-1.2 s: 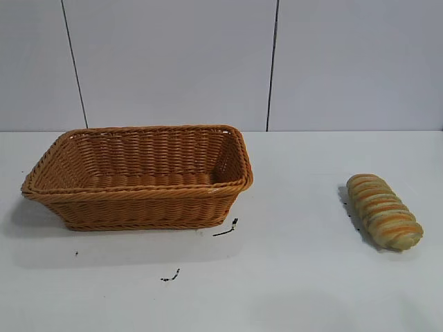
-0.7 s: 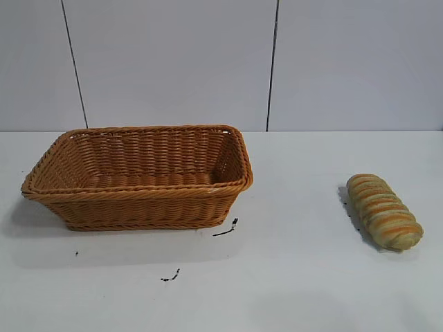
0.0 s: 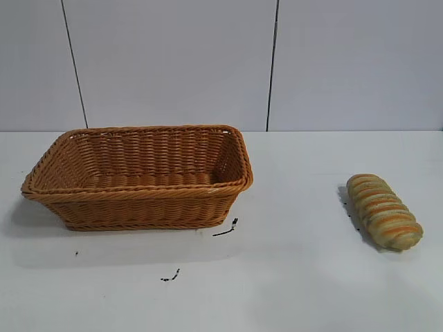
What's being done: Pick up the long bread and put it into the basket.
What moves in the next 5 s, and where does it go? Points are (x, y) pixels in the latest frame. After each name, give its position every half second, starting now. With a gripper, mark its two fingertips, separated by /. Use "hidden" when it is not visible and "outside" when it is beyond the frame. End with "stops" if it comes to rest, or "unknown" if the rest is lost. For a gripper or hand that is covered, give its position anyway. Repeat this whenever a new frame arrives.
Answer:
long striped bread: (384, 212) (384, 212) (384, 212) (384, 212) (383, 213) (380, 200) (368, 136) (355, 72) (273, 68) (152, 98) (139, 152)
black robot gripper: outside outside (375, 156)/(442, 148) (370, 174)/(429, 165) (363, 197)/(412, 188) (355, 203)/(396, 193) (346, 140)/(381, 128) (337, 78)/(365, 63) (263, 79)/(282, 64) (153, 115)/(161, 102) (146, 167)/(154, 155)

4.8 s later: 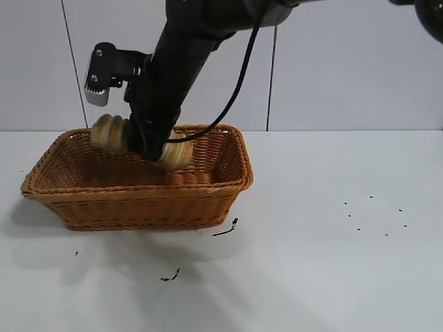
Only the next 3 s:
long striped bread: (141, 142) (137, 168) (135, 180) stops
black robot gripper: (150, 161)/(155, 147) (140, 176)/(152, 166) (159, 153)/(184, 146) (202, 100)/(244, 97) (258, 81)/(302, 79) (325, 89)/(359, 85) (392, 97)/(416, 92)

